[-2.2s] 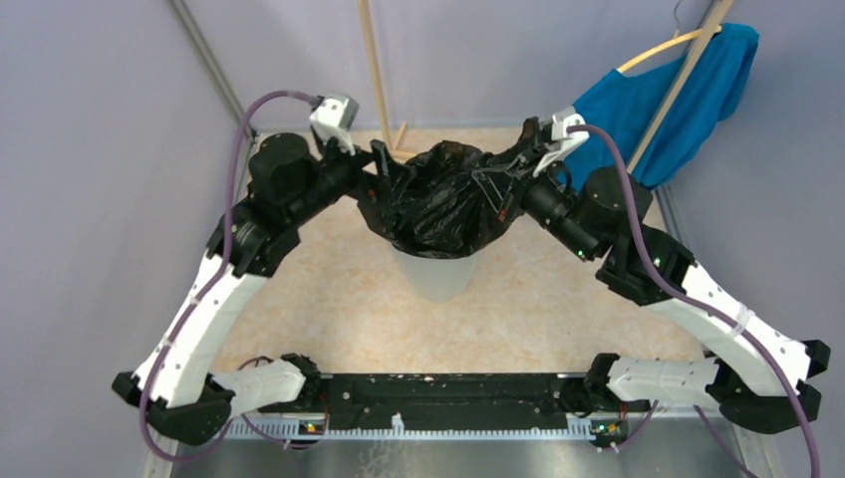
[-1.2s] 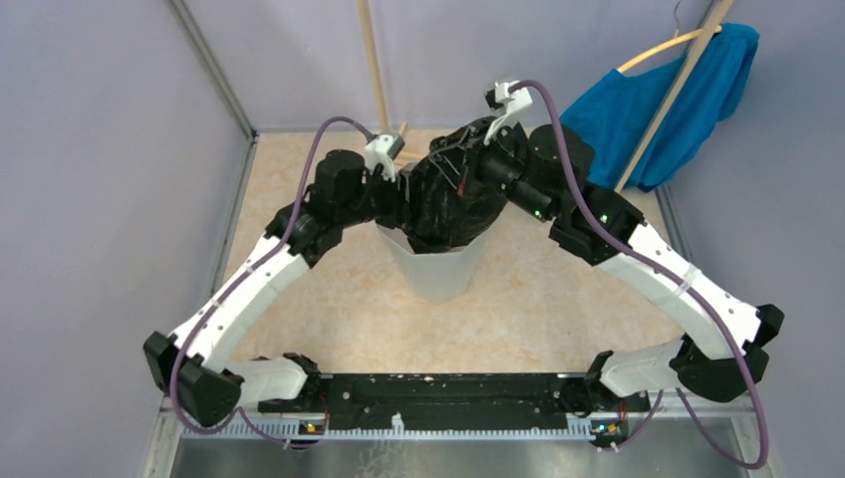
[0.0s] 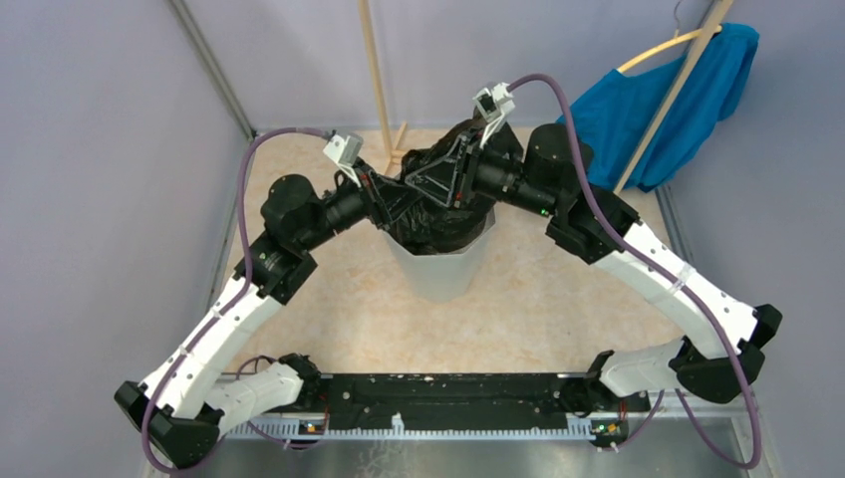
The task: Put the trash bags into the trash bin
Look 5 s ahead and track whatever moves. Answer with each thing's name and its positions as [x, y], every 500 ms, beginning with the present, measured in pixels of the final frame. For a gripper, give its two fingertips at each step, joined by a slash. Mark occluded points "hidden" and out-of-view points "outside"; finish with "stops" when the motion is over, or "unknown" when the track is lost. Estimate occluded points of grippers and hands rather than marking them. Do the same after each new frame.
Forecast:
black trash bag: [444, 195] [431, 189] [427, 206] [428, 211] [429, 211] [430, 212] [430, 214] stops
robot's left gripper: [422, 186]/[424, 188] [393, 205]/[393, 205] [394, 207]/[394, 207] [403, 204]/[403, 204] [405, 195]/[405, 195] [409, 194]/[409, 194] [410, 197]/[410, 197] [412, 198]/[412, 198] [414, 196]/[414, 196] [401, 201]/[423, 211] [382, 193]/[408, 193]
robot's right gripper: [407, 177]/[412, 174] [475, 144]/[502, 137] [428, 191]/[441, 187] [432, 202]/[455, 192] [440, 209]/[454, 200] [422, 235]/[437, 227] [442, 215]/[473, 204] [430, 156]/[456, 161] [413, 169]/[427, 177] [419, 186]/[419, 186] [423, 185]/[423, 185]

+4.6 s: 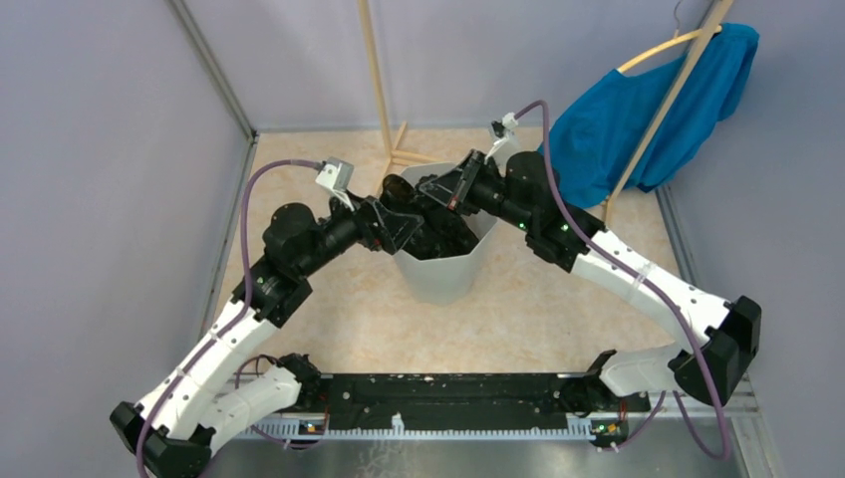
black trash bag: [428, 218] [427, 218] [429, 216] [435, 214] [437, 217] [437, 218] [436, 218] [436, 218] [439, 218] [444, 220] [445, 225]
robot's left gripper: [394, 204]/[422, 216] [383, 193]/[405, 191] [369, 191]/[370, 190] [347, 201]/[347, 201] [347, 222]/[347, 222] [354, 228]/[354, 228] [355, 228]/[355, 228] [356, 229]/[356, 229] [359, 231]/[363, 231] [352, 235]/[375, 233] [347, 232]/[373, 229]
robot's right gripper: [421, 186]/[421, 186] [424, 185]/[424, 185] [451, 196]/[451, 196] [529, 212]/[529, 212] [514, 250]/[529, 245] [515, 227]/[541, 242] [494, 233]/[507, 250] [478, 218]/[485, 230] [488, 222]/[488, 223] [489, 243]/[489, 243] [487, 261]/[487, 261]

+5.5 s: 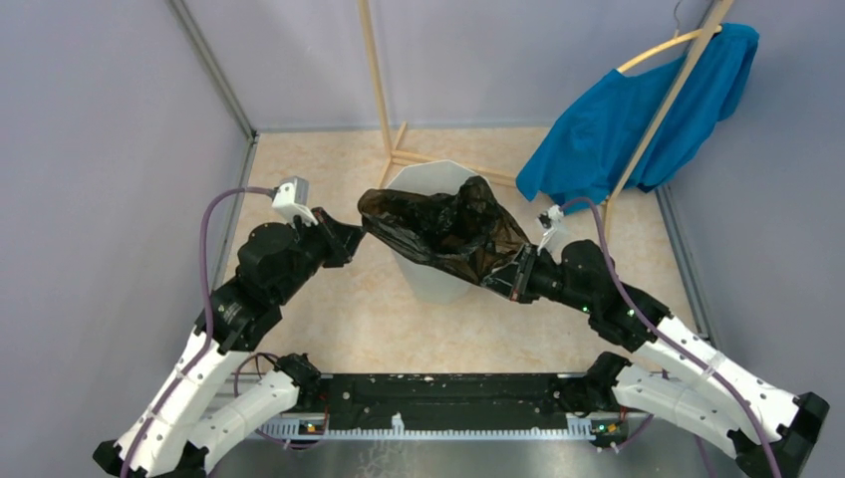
robot's left gripper: [363, 227]/[365, 227] [348, 246]/[366, 245] [344, 206]/[378, 203] [356, 240]/[359, 239] [367, 247]/[367, 246] [366, 250]/[370, 249] [355, 251]/[375, 250] [360, 242]/[381, 243] [369, 240]/[375, 240] [367, 226]/[367, 226] [343, 187]/[365, 185]
robot's right gripper: [481, 280]/[481, 280] [477, 277]/[477, 277] [477, 276]/[477, 276] [477, 277]/[477, 277] [479, 278]/[479, 278] [507, 263]/[529, 253] [484, 188]/[513, 179] [465, 175]/[488, 163] [466, 167]/[471, 164] [462, 151]/[462, 151] [461, 141]/[461, 141]

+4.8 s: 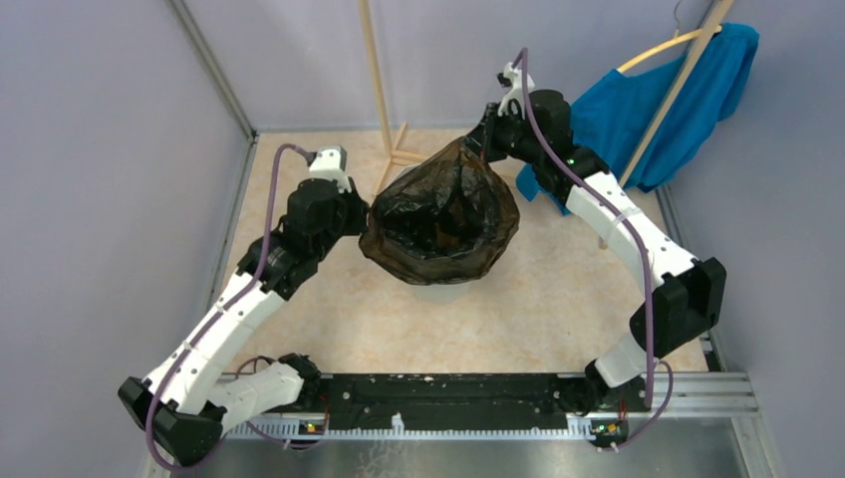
robot's left gripper: [363, 204]/[367, 203] [341, 222]/[378, 219] [342, 256]/[371, 255] [355, 244]/[381, 243] [363, 232]/[368, 232] [373, 229]/[373, 229] [388, 253]/[388, 253] [389, 254]/[389, 254] stops
robot's right gripper: [462, 141]/[462, 141] [450, 131]/[450, 131] [451, 145]/[451, 145] [448, 145]/[448, 145] [446, 142]/[446, 142] [457, 143]/[457, 143] [468, 165]/[468, 165] [490, 158]/[511, 158] [530, 203]/[544, 212] [525, 214]/[527, 225] [513, 226]/[513, 226]

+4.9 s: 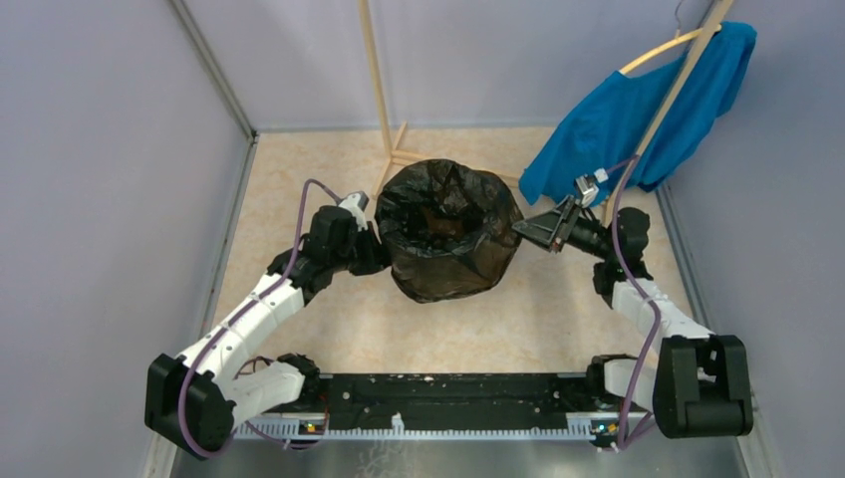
robot's left gripper: [392, 260]/[392, 260] [394, 260]/[394, 260] [393, 278]/[393, 278] [379, 279]/[391, 277] [362, 273]/[386, 270] [348, 273]/[376, 271] [345, 273]/[375, 271] [342, 273]/[373, 271] [344, 273]/[374, 272] [349, 275]/[379, 273] [351, 276]/[380, 274]
robot's right gripper: [513, 225]/[513, 227] [504, 241]/[504, 241] [498, 256]/[498, 256] [531, 227]/[550, 234] [465, 203]/[482, 195] [430, 253]/[439, 248] [424, 237]/[447, 224] [415, 232]/[443, 218] [404, 228]/[434, 214] [419, 230]/[449, 216] [432, 247]/[436, 245]

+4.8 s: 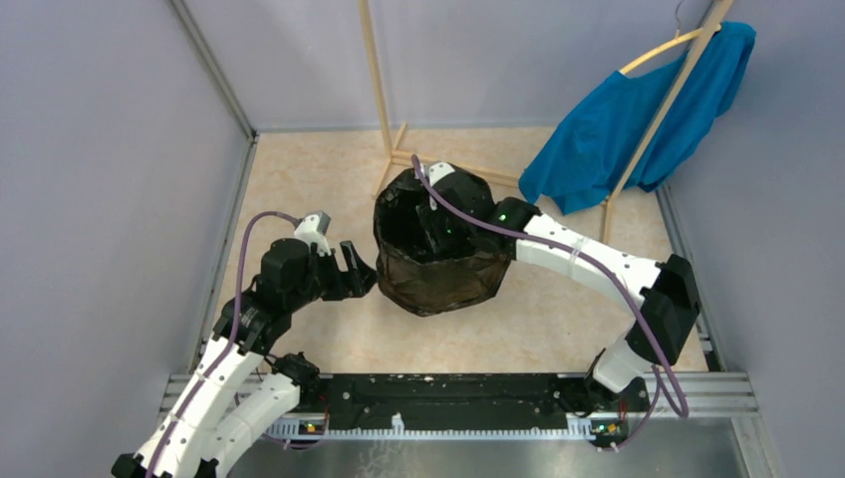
robot's left gripper: [350, 275]/[379, 273] [351, 276]/[380, 274] [351, 276]/[381, 274] [352, 277]/[381, 275] [353, 277]/[382, 274] [355, 277]/[384, 274] [354, 276]/[383, 273] [351, 276]/[381, 271] [340, 268]/[371, 260] [331, 247]/[365, 236] [356, 236]/[383, 225]
robot's right gripper: [429, 241]/[440, 235] [428, 262]/[433, 259] [423, 265]/[434, 259] [419, 247]/[438, 237] [428, 212]/[447, 202] [451, 216]/[457, 212] [444, 208]/[468, 196] [514, 198]/[550, 192] [497, 230]/[521, 227] [486, 230]/[511, 227] [479, 229]/[507, 225]

